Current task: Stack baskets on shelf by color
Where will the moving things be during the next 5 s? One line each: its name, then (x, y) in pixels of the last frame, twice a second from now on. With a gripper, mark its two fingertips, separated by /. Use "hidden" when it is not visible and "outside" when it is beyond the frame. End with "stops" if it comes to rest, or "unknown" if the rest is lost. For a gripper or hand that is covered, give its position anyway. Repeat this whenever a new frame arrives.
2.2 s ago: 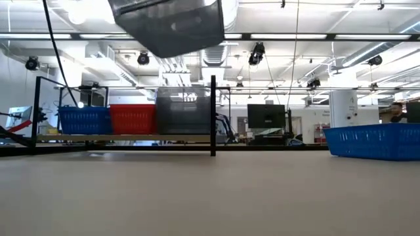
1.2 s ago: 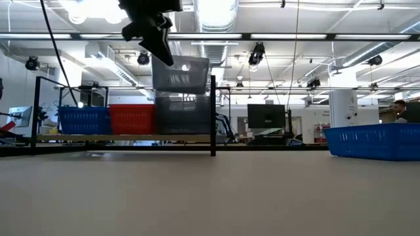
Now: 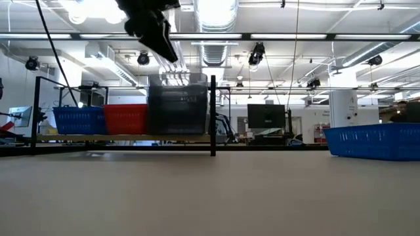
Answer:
blue plastic basket: (381, 142) (381, 142) (381, 142) (381, 142) (381, 142) (381, 142) (381, 142) (384, 142) (359, 133) (241, 126) (150, 138)
robot's left gripper: (175, 62)/(173, 63) (153, 66)/(150, 66) (166, 108)/(165, 109) (187, 99)/(186, 100) (190, 79)/(190, 80) outside outside outside outside outside outside
robot's right gripper: outside outside outside outside outside (419, 89)/(416, 87) (405, 126)/(392, 120) (414, 164)/(398, 155) (344, 143)/(344, 143) (178, 122)/(178, 122) (67, 71)/(82, 75)

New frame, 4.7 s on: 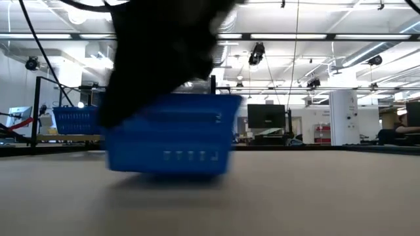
blue plastic basket: (169, 134) (136, 140) (136, 140) (136, 140) (136, 140) (120, 78) (102, 22) (96, 48) (90, 74) (85, 97) (84, 101)
robot's left gripper: outside outside outside (155, 58)/(119, 48) (154, 114)/(138, 117) (139, 111)/(138, 111) outside (100, 39)/(100, 39) (84, 71)/(84, 71) (81, 92)/(81, 92) (90, 92)/(89, 92)
robot's right gripper: (106, 121)/(106, 121) (118, 41)/(133, 48) outside outside outside outside outside outside outside outside outside

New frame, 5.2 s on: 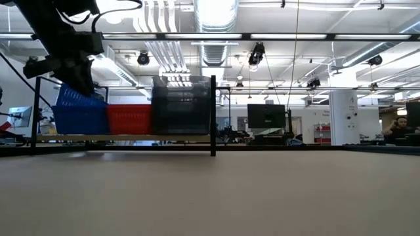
blue plastic basket: (82, 102) (81, 117) stops
robot's left gripper: (91, 93)/(88, 94) (97, 78)/(93, 82) (77, 111)/(74, 112) (77, 118)/(74, 119) (72, 102)/(71, 103) (111, 55)/(109, 55) (123, 49)/(121, 48) (98, 33)/(96, 30) (93, 50)/(91, 48) (98, 45)/(96, 43) (98, 45)/(96, 43)
robot's right gripper: outside outside outside outside outside (347, 84)/(347, 84) (346, 50)/(346, 50) (356, 68)/(356, 68) (358, 78)/(358, 78) (358, 79)/(358, 79) (344, 75)/(343, 75)

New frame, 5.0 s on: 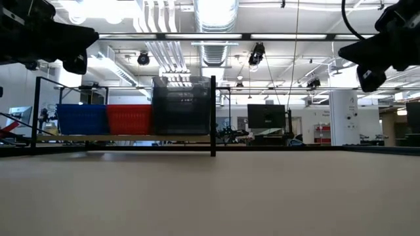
robot's left gripper: (98, 45)/(96, 43) (99, 49)/(97, 47) (100, 56)/(98, 54) (101, 75)/(98, 74) (101, 85)/(98, 84) (102, 68)/(99, 66) (103, 65)/(101, 64) (106, 68)/(105, 66) (108, 64)/(106, 63) stops
robot's right gripper: (344, 75)/(343, 75) (331, 65)/(331, 65) (332, 83)/(331, 83) (331, 95)/(331, 95) stops

